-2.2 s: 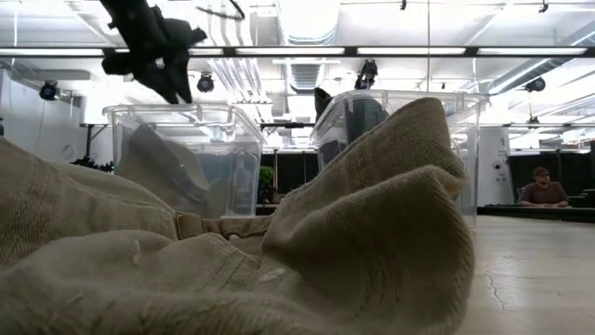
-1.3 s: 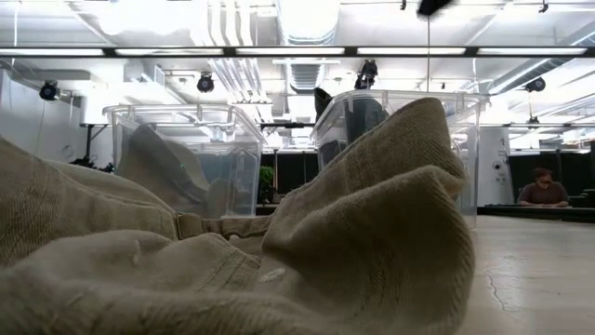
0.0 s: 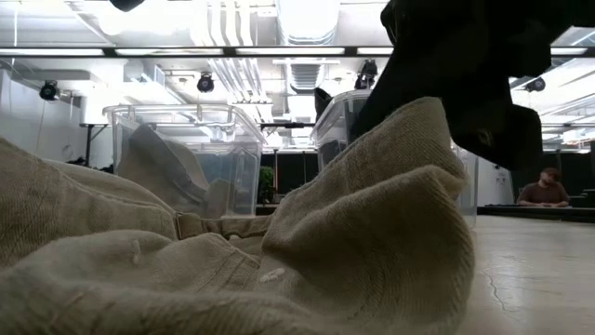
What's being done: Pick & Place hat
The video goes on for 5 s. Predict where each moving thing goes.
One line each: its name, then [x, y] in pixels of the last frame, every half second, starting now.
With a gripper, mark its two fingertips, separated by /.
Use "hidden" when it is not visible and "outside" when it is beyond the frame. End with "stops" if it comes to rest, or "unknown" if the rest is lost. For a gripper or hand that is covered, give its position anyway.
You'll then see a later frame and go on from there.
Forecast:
tan distressed cap: [218, 247] [218, 247] [218, 247] [213, 234] [184, 183] [193, 137] [229, 93] [265, 50] [266, 32] [249, 32] [236, 30]
robot's right gripper: [362, 122]/[370, 135] [347, 111]/[362, 137] [318, 131]/[344, 168] [324, 160]/[325, 162] [273, 58]/[274, 58] outside outside outside outside outside outside

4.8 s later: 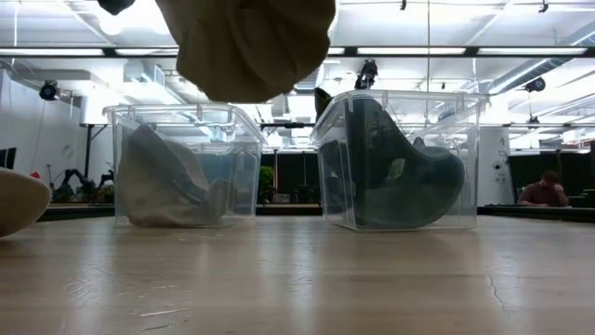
tan distressed cap: [249, 33] [216, 25] [195, 81] [194, 113] [178, 147] [177, 155] stops
robot's left gripper: outside outside [172, 39]/[172, 39] [183, 79]/[183, 79] [178, 116]/[179, 116] [182, 128]/[185, 127] [181, 109]/[190, 106] [172, 57]/[178, 49] [174, 25]/[175, 12] outside outside
robot's right gripper: outside outside outside outside outside outside outside outside outside outside [103, 38]/[127, 68]

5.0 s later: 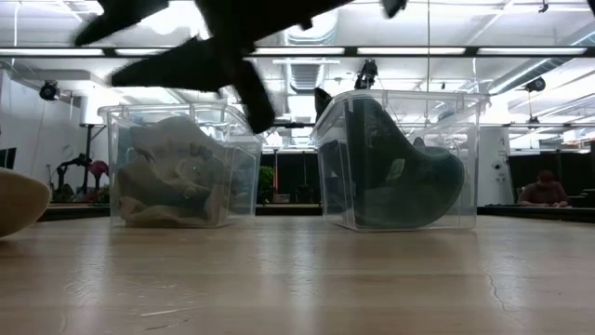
beige baseball cap: [7, 202] [7, 202] [7, 202] [7, 202] [2, 211] [22, 192] [58, 156] [119, 74] [173, 52] [192, 42] [198, 66]
robot's right gripper: [103, 38]/[127, 68] outside/[65, 145] outside/[69, 185] outside/[43, 173] [12, 157]/[13, 158] [2, 90]/[2, 90] [100, 53]/[100, 53] outside outside outside [246, 20]/[246, 20]

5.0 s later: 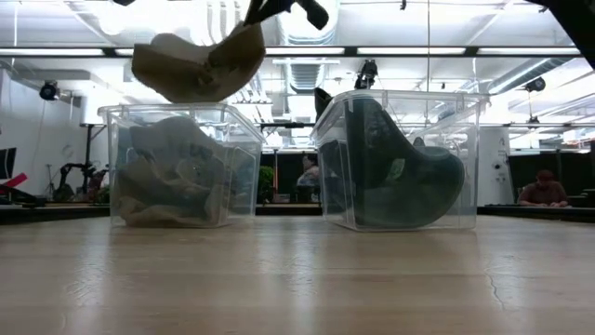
tan distressed cap: [177, 154] [177, 161] [177, 171] stops
beige baseball cap: [198, 66] [187, 106] [187, 133] stops
robot's left gripper: outside outside outside outside outside outside outside [148, 16]/[148, 16] [127, 15]/[127, 15] [112, 21]/[112, 21] [122, 59]/[122, 59]
robot's right gripper: [246, 20]/[246, 20] [234, 60]/[240, 64] [219, 33]/[239, 51] [232, 20]/[233, 20] outside outside outside [453, 3]/[453, 3] outside outside [513, 5]/[512, 5]

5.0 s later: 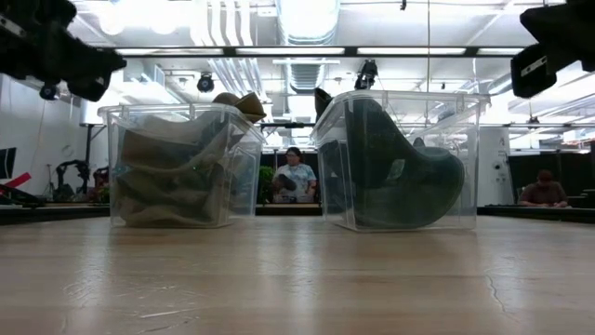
robot's left gripper: [122, 59]/[122, 59] [122, 90]/[122, 90] [121, 103]/[121, 103] stops

